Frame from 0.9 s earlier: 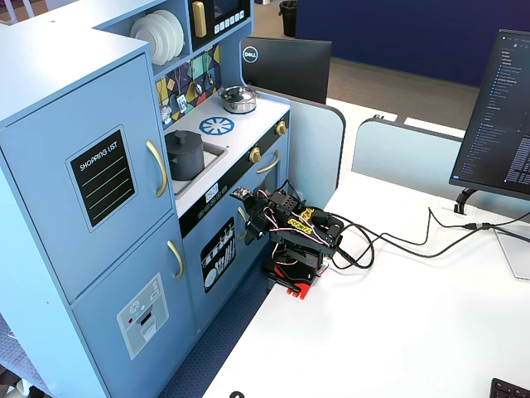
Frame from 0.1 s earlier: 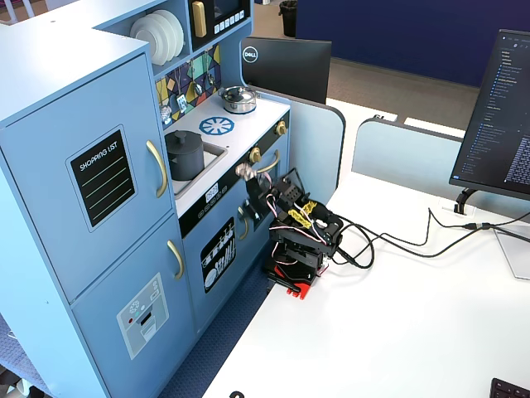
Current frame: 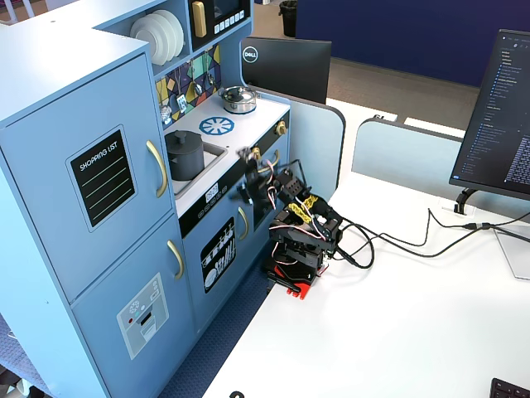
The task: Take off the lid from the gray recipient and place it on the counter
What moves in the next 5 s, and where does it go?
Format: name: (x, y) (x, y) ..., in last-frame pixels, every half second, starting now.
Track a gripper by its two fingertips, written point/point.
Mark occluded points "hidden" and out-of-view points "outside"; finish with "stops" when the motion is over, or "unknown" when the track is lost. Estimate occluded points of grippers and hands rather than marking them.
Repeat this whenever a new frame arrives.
gray pot lid: (183, 142) (183, 142) (183, 142) (183, 142) (183, 141) (182, 135) (202, 115) (228, 122) (232, 133) stops
black robot gripper: (229, 198)/(232, 196) (200, 153)/(209, 147) (185, 144)/(198, 133) (176, 145)/(188, 135) (170, 143)/(177, 133) (172, 135)/(176, 129) (195, 114)/(199, 110) (222, 119)/(226, 117) (226, 129)/(231, 126) (222, 132)/(231, 129) (212, 133)/(232, 126)

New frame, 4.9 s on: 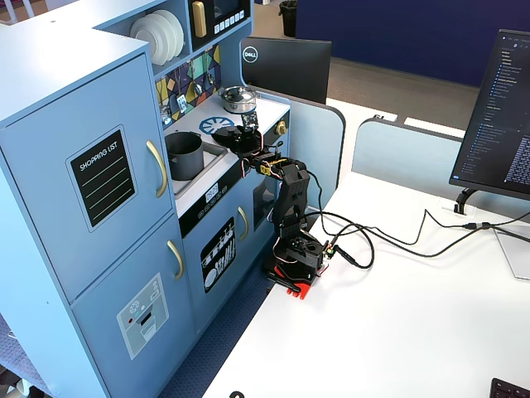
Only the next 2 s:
black robot gripper: (211, 135)/(232, 129) (213, 125)/(235, 118) (219, 131)/(236, 126) (233, 207)/(238, 205) (242, 244)/(245, 243)

